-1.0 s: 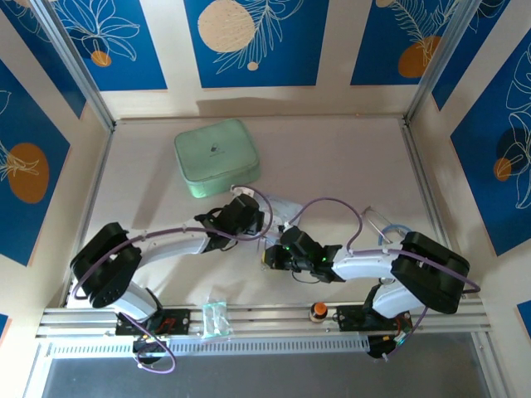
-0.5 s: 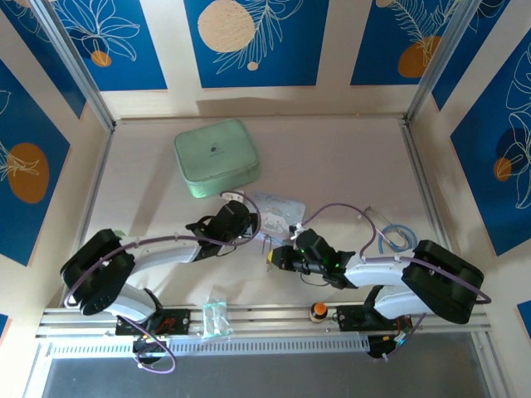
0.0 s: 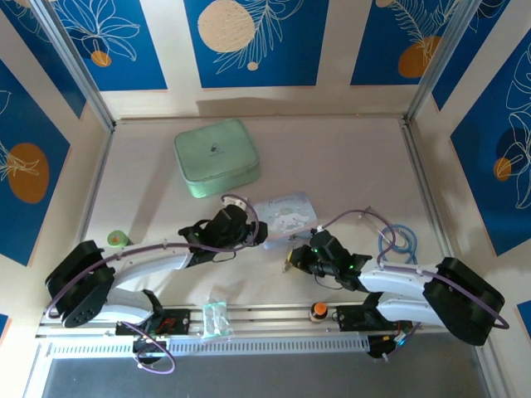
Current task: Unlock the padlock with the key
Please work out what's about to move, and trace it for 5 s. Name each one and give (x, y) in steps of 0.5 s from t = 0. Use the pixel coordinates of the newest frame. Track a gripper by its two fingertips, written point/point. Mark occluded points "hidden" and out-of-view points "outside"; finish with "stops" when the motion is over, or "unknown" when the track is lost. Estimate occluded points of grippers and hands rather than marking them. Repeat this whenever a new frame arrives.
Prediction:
lavender cartoon tin box: (286, 220) (293, 221) (296, 217) (299, 216) (299, 215) (300, 215) (300, 215) (300, 215) (300, 215) (299, 211) (298, 206)
brass padlock with key: (289, 258) (298, 255) (303, 250) (308, 244) (315, 239) (317, 238) (318, 237) (315, 234) (324, 237) (327, 242) (328, 246)
robot's left gripper: (247, 227)/(264, 228) (257, 223)/(273, 225) (262, 221)/(275, 222) (265, 219)/(278, 220) (265, 219)/(277, 220) (265, 219)/(278, 220) (266, 220)/(278, 221) (265, 221)/(276, 223) (265, 221)/(276, 222) (262, 206)/(275, 207) (256, 194)/(271, 195)
robot's right gripper: (293, 256)/(294, 257) (303, 255)/(304, 256) (307, 248)/(308, 249) (312, 242)/(313, 243) (318, 237)/(318, 238) (316, 238)/(317, 239) (320, 237)/(321, 238) (316, 234)/(317, 236) (327, 234)/(328, 235) (322, 245)/(323, 246) (326, 250)/(328, 251)

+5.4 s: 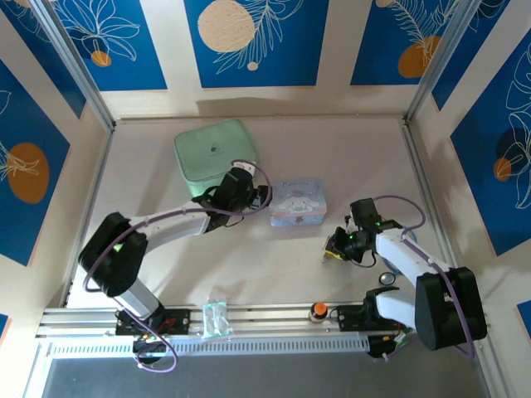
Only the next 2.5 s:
robot's left gripper: (251, 189)/(267, 190) (232, 185)/(251, 187) (176, 201)/(206, 203) (144, 205)/(174, 205) (151, 195)/(179, 194) (151, 192)/(180, 191)
robot's right gripper: (329, 250)/(332, 252) (329, 247)/(335, 249) (329, 228)/(346, 233) (348, 214)/(368, 216) (340, 187)/(361, 187) (335, 187)/(361, 186)

